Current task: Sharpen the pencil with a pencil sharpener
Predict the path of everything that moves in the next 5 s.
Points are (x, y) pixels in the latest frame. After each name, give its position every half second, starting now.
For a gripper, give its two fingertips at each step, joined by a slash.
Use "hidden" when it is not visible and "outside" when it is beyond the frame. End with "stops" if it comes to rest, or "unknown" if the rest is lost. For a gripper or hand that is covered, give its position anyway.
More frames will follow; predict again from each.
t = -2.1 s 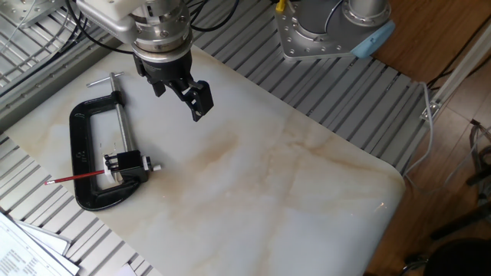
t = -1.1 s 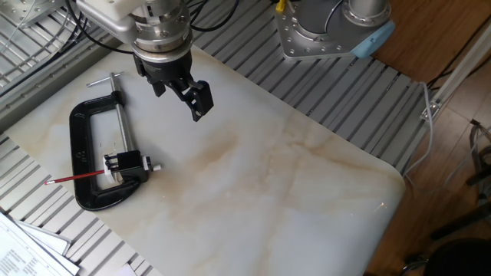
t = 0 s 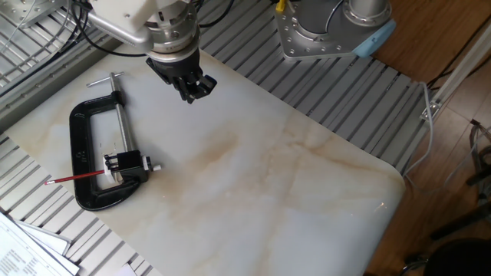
gripper: (194, 98)/(186, 94) (193, 96)/(186, 93) (194, 96)/(187, 92) (195, 97)/(188, 93) (197, 100)/(189, 96) (197, 104)/(189, 99) (202, 105)/(193, 101) (192, 121)/(192, 120) (192, 137)/(185, 133) (182, 161)/(175, 156) (178, 173)/(171, 168)

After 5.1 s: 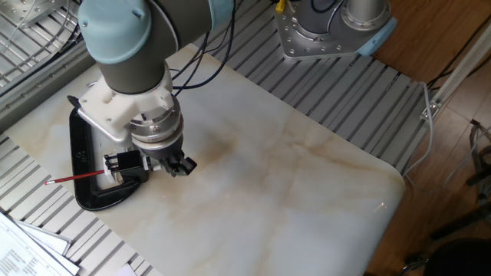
gripper: (178, 173)/(171, 168) (167, 177)/(167, 176) (162, 175)/(161, 175) (167, 181)/(166, 180) (170, 176)/(169, 175) (165, 171)/(165, 170) (164, 173)/(164, 173) (166, 175)/(165, 174) (164, 170)/(164, 169) (177, 169)/(176, 168) (194, 173)/(193, 173)

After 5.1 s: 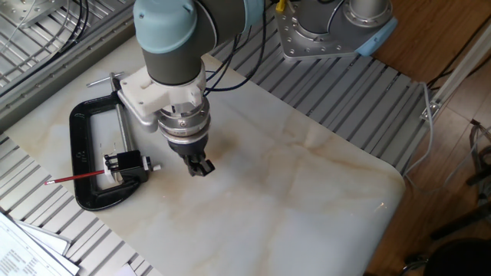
gripper: (195, 173)/(195, 173) (200, 174)/(199, 174) (192, 166)/(192, 166) (190, 162)/(190, 161) (183, 163)/(182, 162) (174, 166)/(174, 165) (170, 172)/(169, 172) (165, 174)/(164, 174) (163, 171)/(162, 171) (159, 163)/(158, 162) (154, 151)/(153, 151)

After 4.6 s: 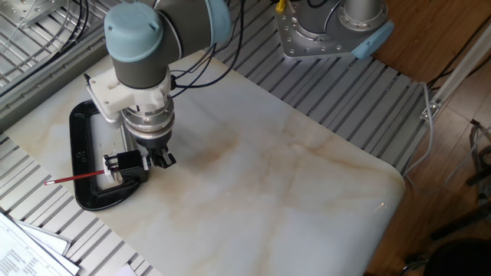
black C-clamp: (104, 146) (102, 143) (94, 139) stops
black hand-crank pencil sharpener: (130, 166) (128, 162) (125, 150) stops
gripper: (159, 162)/(158, 162) (154, 151)/(153, 151) (147, 133)/(147, 133) (147, 126)/(146, 124) (156, 134)/(129, 113) (152, 128)/(132, 114) (156, 123)/(139, 111) (157, 124)/(143, 114) (155, 128)/(143, 119) (148, 125)/(147, 124) (148, 126)/(147, 125)

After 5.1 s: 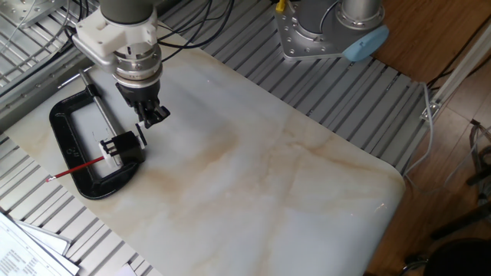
gripper: (148, 126)/(147, 126) (148, 127)/(147, 126) (150, 131)/(149, 131) (154, 146)/(152, 144) (161, 157)/(145, 145) (159, 149)/(150, 143) (155, 150)/(154, 149) (150, 146)/(149, 145) (148, 146)/(148, 145) (149, 151)/(148, 150) (150, 158)/(150, 158)

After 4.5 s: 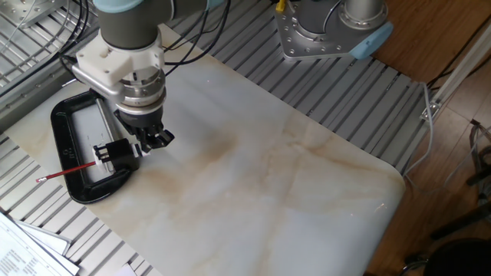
gripper: (149, 150)/(148, 150) (150, 157)/(149, 157) (152, 165)/(151, 165) (155, 169)/(154, 168) (156, 163)/(156, 162) (158, 163)/(158, 162) (161, 168)/(161, 168) (158, 164)/(158, 164) (155, 161)/(154, 160) (149, 154)/(149, 154) (144, 146)/(144, 146)

